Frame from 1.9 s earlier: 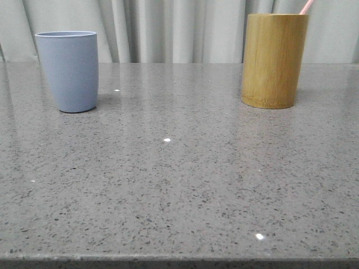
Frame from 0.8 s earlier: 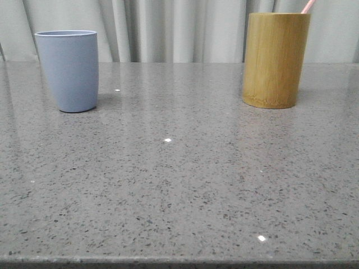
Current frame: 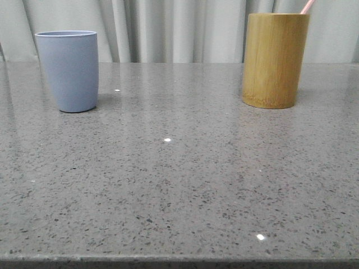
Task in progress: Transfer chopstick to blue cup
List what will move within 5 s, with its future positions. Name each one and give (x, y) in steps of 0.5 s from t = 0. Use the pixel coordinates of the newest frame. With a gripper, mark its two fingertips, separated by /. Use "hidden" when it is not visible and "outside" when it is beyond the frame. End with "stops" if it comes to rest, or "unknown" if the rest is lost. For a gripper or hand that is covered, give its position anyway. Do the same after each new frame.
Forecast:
blue cup: (70, 71) (70, 71) (70, 71) (70, 71) (70, 71) (70, 71) (78, 58) (122, 33) (169, 59) (171, 73) (175, 76)
black gripper: outside outside outside outside outside (28, 44)/(63, 33) (44, 43)/(60, 33) outside (141, 43)/(155, 32) (144, 54)/(158, 45) (134, 56)/(173, 48)

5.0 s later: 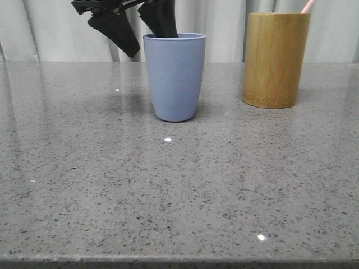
pink chopstick: (293, 31) (293, 31) (293, 31) (293, 31) (293, 31) (293, 31) (293, 31) (301, 13) hidden hidden (187, 25)
bamboo holder: (275, 61) (275, 61) (275, 61) (275, 61) (275, 61) (275, 61) (275, 61) (282, 60) stops

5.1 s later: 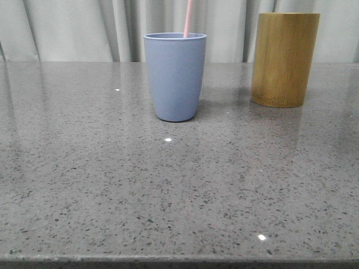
pink chopstick: (187, 25) (186, 33) (185, 36) stops

